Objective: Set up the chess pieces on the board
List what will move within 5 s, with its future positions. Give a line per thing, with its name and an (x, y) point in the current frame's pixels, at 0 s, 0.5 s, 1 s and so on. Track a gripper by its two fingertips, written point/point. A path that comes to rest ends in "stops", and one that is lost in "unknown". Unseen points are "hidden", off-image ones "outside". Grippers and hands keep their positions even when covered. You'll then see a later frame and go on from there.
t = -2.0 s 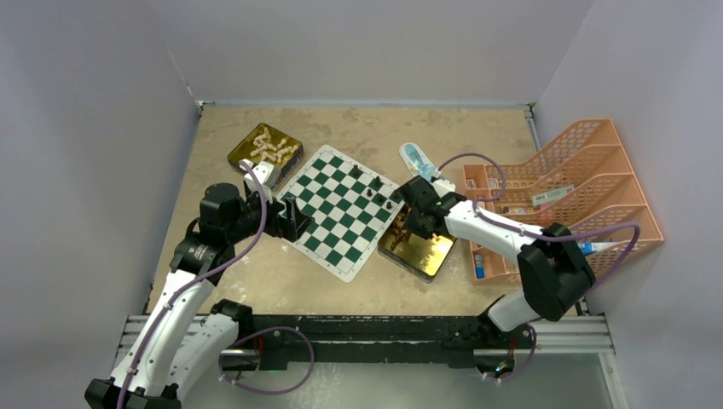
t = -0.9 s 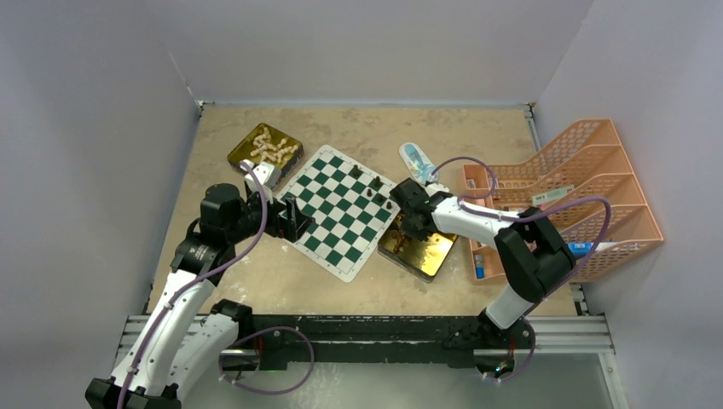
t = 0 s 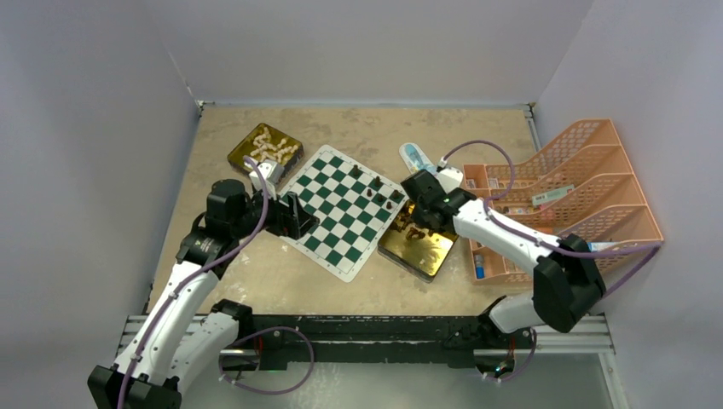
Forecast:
dark chess piece: hidden hidden (366, 197) (342, 201) (336, 203) (333, 204) (330, 207) (329, 221) (328, 225) stops
robot's left gripper: (295, 210)/(318, 219) (312, 210)/(328, 218) (331, 207)/(335, 211) (336, 206)/(338, 208) (338, 208)/(339, 210) (337, 208)/(337, 209) (332, 213)/(333, 216) (328, 226)/(329, 230) (328, 230)/(328, 234) (328, 231)/(328, 235) (322, 221)/(328, 233)
robot's right gripper: (421, 216)/(424, 218) (406, 200)/(409, 201) (360, 187)/(362, 187) (340, 189)/(341, 189) (333, 194)/(334, 193) (331, 196)/(332, 196) (332, 203)/(337, 200) (330, 214)/(336, 207) (326, 212)/(331, 204) (325, 223)/(328, 218) (331, 212)/(331, 212)

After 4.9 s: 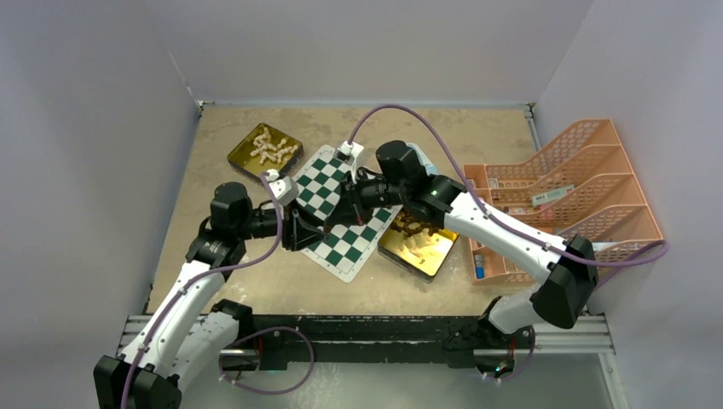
dark chess piece: (327, 227) hidden hidden hidden hidden hidden hidden hidden hidden hidden (386, 190)
robot's left gripper: (324, 222)/(328, 234) (300, 207)/(321, 225) (275, 199)/(304, 209) stops
robot's right gripper: (329, 218)/(329, 218) (339, 170)/(339, 170) (384, 155)/(384, 155) (388, 174)/(388, 174) (387, 178)/(387, 178) (388, 183)/(388, 183) (387, 181)/(388, 181) (387, 184)/(389, 184) stops

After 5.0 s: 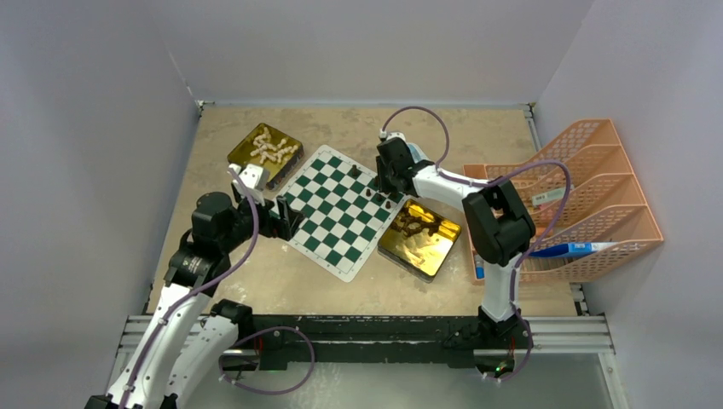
robot's right gripper: (383, 185)/(392, 184) (392, 170)/(401, 170) (408, 210)/(416, 210) (399, 223)/(408, 223) (403, 231)/(410, 230) (406, 228)/(410, 228) (406, 224)/(411, 224) (409, 222)/(413, 223) (418, 208)/(422, 209) (424, 206)/(428, 207) (421, 195)/(426, 196)

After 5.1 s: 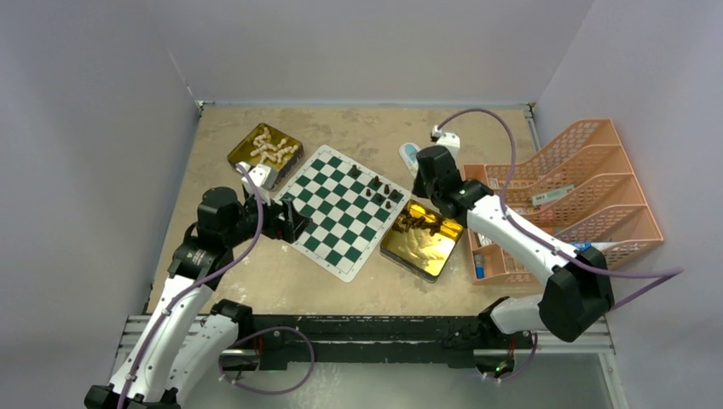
robot's right gripper: (418, 181)/(422, 182) (383, 144)/(387, 144) (339, 141)/(343, 140) (331, 153)/(335, 152) (333, 161)/(337, 159) stops

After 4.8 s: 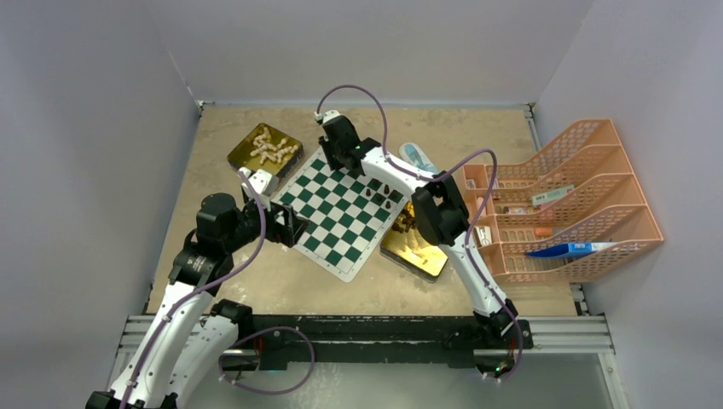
robot's right gripper: (331, 162)/(336, 159) (334, 164)/(338, 162) (333, 162)/(336, 160) (332, 160)/(335, 158) (332, 158)/(336, 157) (329, 160)/(338, 156) (339, 146)/(350, 144) (384, 185)/(396, 186) (418, 195)/(428, 199) (420, 207)/(428, 213) (415, 215)/(422, 220)

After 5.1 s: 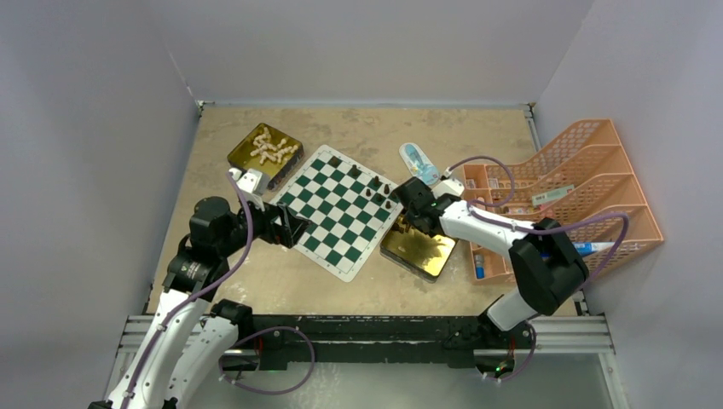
dark chess piece: hidden hidden hidden hidden hidden hidden (361, 194) (348, 187) (338, 185) (339, 187) (342, 198)
robot's left gripper: (283, 208)/(311, 221) (283, 208)/(311, 220) (284, 209)/(311, 221) (285, 209)/(310, 221) (302, 211)/(319, 227) (319, 206)/(330, 215) (328, 200)/(333, 202) (331, 191)/(334, 192) (336, 190)/(338, 190) (338, 190)/(338, 190) (338, 197)/(339, 197)
robot's right gripper: (416, 215)/(423, 220) (418, 216)/(424, 221) (419, 220)/(423, 223) (419, 214)/(423, 217) (418, 207)/(422, 208) (386, 200)/(390, 200) (361, 187)/(362, 189) (347, 177)/(346, 180) (337, 173)/(336, 175) (338, 179)/(338, 181) (348, 196)/(350, 199)

